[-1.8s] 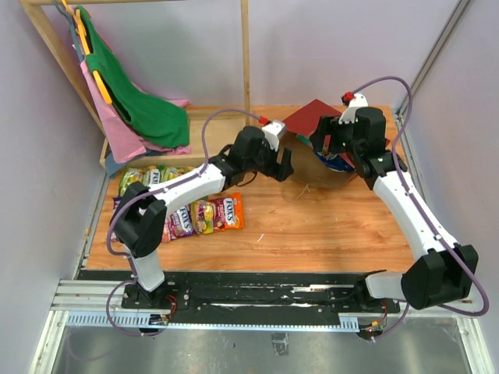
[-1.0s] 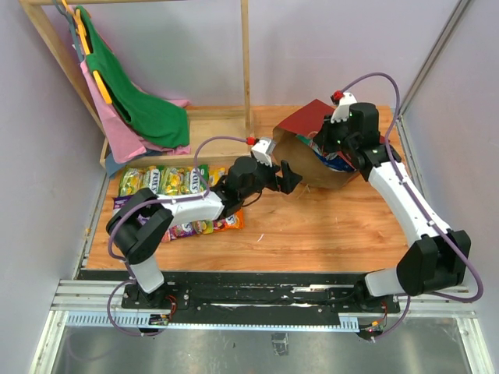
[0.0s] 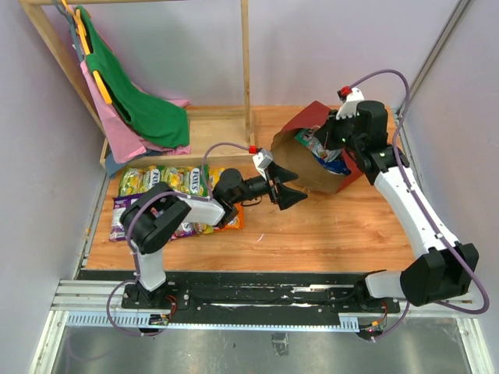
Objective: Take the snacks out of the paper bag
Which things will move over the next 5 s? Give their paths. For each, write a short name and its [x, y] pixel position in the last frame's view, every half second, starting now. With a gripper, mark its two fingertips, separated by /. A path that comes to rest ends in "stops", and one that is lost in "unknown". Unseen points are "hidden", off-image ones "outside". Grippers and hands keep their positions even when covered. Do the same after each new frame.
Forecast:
red paper bag: [327, 147] [327, 156] [327, 156] [327, 154] [327, 155] [326, 154] [315, 157] [304, 165] stops
teal Fox's candy packet: [318, 145] [317, 150] [317, 150] [320, 149] [320, 150] [317, 150] [303, 151] [292, 160] [295, 169] stops
blue chip bag: [332, 159] [330, 167] [328, 167] [327, 167] [326, 168] [325, 168] [320, 171] [306, 182] [301, 190] stops
pink and purple candy packet: hidden [331, 157] [331, 157] [331, 157] [331, 157] [329, 157] [319, 158] [306, 165] [307, 177] stops
robot's left gripper: [299, 178]/[308, 195] [305, 166]/[319, 162] [308, 182]/[322, 167] [313, 174]/[325, 157] [312, 167]/[322, 156] [316, 159]/[316, 159] [297, 154]/[297, 154] [284, 164]/[284, 164] [276, 175]/[294, 170] [271, 173]/[290, 169] [281, 183]/[299, 180]

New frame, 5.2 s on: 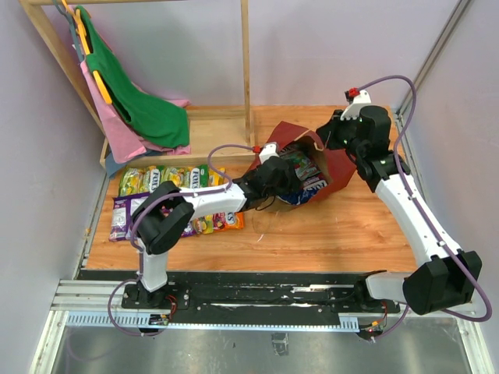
red paper bag: [303, 164] [312, 156] [336, 154] [343, 155] [342, 155] [342, 156] [342, 156] [342, 157] [342, 157] [336, 158] [334, 161]
teal Fox's candy packet: [297, 166] [311, 158] [337, 155] [335, 158] [314, 173] [277, 171] [259, 180] [257, 195] stops
blue chip bag: [301, 185] [307, 171] [327, 166] [333, 166] [334, 165] [333, 165] [332, 165] [332, 165] [332, 165] [326, 164] [322, 168]
pink and purple candy packet: [309, 175] [320, 165] [343, 162] [349, 163] [348, 163] [346, 163] [345, 163] [343, 163] [343, 163] [337, 161] hidden
robot's left gripper: [282, 184]/[300, 181] [295, 170]/[296, 170] [328, 164]/[328, 164] [333, 175]/[333, 175] [306, 157]/[306, 157] [263, 163]/[264, 163] [254, 189]/[254, 189] [252, 209]/[252, 209] [235, 209]/[255, 209] [258, 167]/[280, 173] [269, 122]/[294, 131]
robot's right gripper: [318, 130]/[319, 130] [326, 130]/[326, 130] [363, 134]/[364, 134] [366, 135]/[366, 135] [362, 135]/[362, 135] [357, 134]/[358, 135] [355, 135]/[355, 135] [353, 134]/[353, 134] [352, 134]/[352, 134] [334, 137]/[335, 137] [331, 137]/[344, 139]

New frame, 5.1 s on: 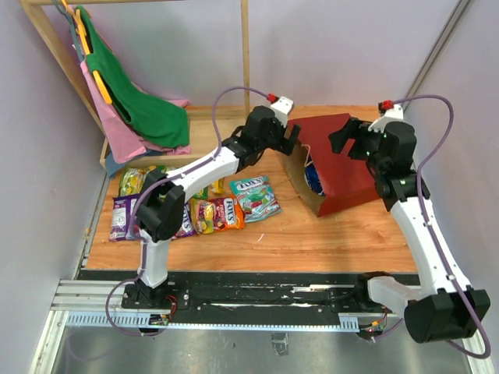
red paper bag: [333, 162] [333, 162] [333, 162] [332, 163] [332, 161] [323, 138] [317, 128] [322, 129] [321, 129] [320, 129] [316, 130]
blue chip bag: [321, 169] [321, 169] [321, 169] hidden [321, 171] [315, 152] [309, 144] [318, 143] [317, 143] [317, 144] [313, 145]
robot's left gripper: [273, 128]/[296, 140] [262, 138]/[281, 154] [260, 132]/[279, 150] [257, 139]/[276, 156] [254, 141]/[273, 157] [252, 139]/[272, 156] [248, 140]/[268, 156] [246, 123]/[270, 133] [262, 125]/[285, 126] [272, 126]/[277, 126] [267, 142]/[267, 142]
robot's right gripper: [330, 135]/[355, 139] [351, 167]/[375, 182] [353, 175]/[370, 196] [350, 185]/[358, 197] [359, 187]/[359, 188] [359, 152]/[359, 152] [353, 136]/[353, 136] [361, 128]/[361, 128] [358, 132]/[358, 132] [358, 130]/[358, 130] [354, 133]/[355, 133]

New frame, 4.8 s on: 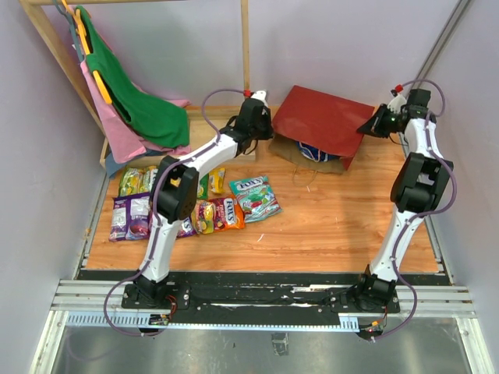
red paper bag: [320, 129] [312, 129] [314, 133] [317, 135] [316, 136] [309, 139] [305, 139] [308, 142] [311, 146] [314, 151] [314, 152]
blue chip bag: [317, 144] [309, 145] [310, 148] [313, 149] [313, 150] [309, 153] [307, 154] [311, 156] hidden hidden hidden
robot's left gripper: [272, 130]/[272, 130] [266, 149]/[266, 149] [247, 124]/[273, 124] [261, 132]/[279, 134] [273, 136]/[273, 136] [266, 146]/[266, 146] [265, 145]/[265, 145] [279, 155]/[279, 155] [272, 156]/[296, 156] [334, 158]/[346, 188] [336, 177]/[341, 203]
robot's right gripper: [357, 131]/[357, 131] [345, 131]/[345, 132] [353, 141]/[353, 141] [359, 134]/[359, 134] [357, 134]/[357, 134] [346, 131]/[346, 132] [332, 118]/[334, 119] [332, 108]/[346, 117] [374, 118]/[393, 132] [374, 155]/[384, 178] [378, 167]/[386, 189]

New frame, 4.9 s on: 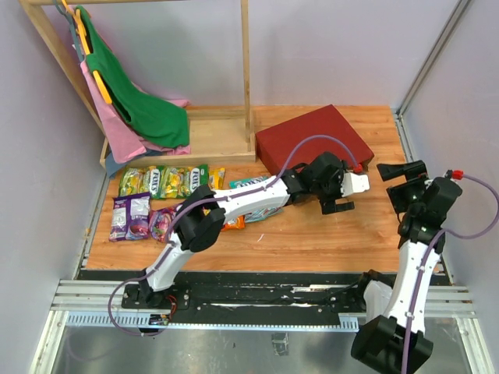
robot's left gripper: [337, 180]/[342, 207] [336, 174]/[342, 201] [343, 159]/[350, 191] [351, 169]/[356, 196] [349, 166]/[349, 166] [339, 139]/[346, 153] [339, 158]/[343, 184] [352, 175]/[354, 187] [352, 168]/[352, 169] [350, 140]/[350, 141] [348, 141]/[349, 141]
robot's right gripper: [380, 165]/[388, 188] [371, 174]/[380, 196] [367, 175]/[376, 196] [370, 175]/[379, 196] [368, 178]/[377, 198] [353, 184]/[359, 202] [370, 180]/[375, 199] [373, 180]/[377, 199] [365, 183]/[369, 203] [338, 176]/[341, 194] [327, 162]/[330, 175]

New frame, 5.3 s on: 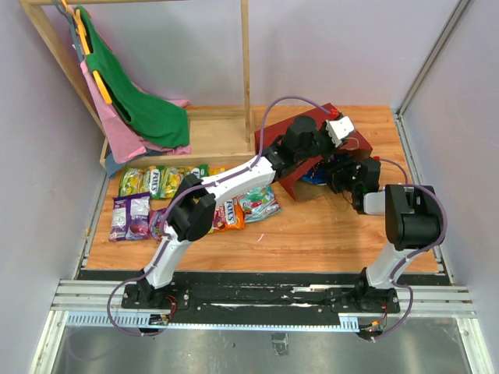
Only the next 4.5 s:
blue chip bag: [319, 167] [318, 166] [317, 164] [316, 160] [315, 158] hidden hidden [319, 188] [319, 190] [314, 186]
robot's left gripper: [347, 141]/[347, 141] [347, 142]/[347, 142] [346, 141]/[347, 141] [345, 143]/[345, 143] [343, 144]/[343, 144] [339, 141]/[339, 141] [335, 140]/[335, 141] [333, 142]/[333, 142] stops
robot's right gripper: [319, 165]/[322, 176] [316, 151]/[320, 161] [314, 153]/[318, 165] [309, 148]/[311, 153] [311, 147]/[311, 147] [318, 142]/[319, 143] [324, 175]/[326, 178] [317, 172]/[325, 183] [323, 166]/[329, 177] [315, 172]/[318, 184]

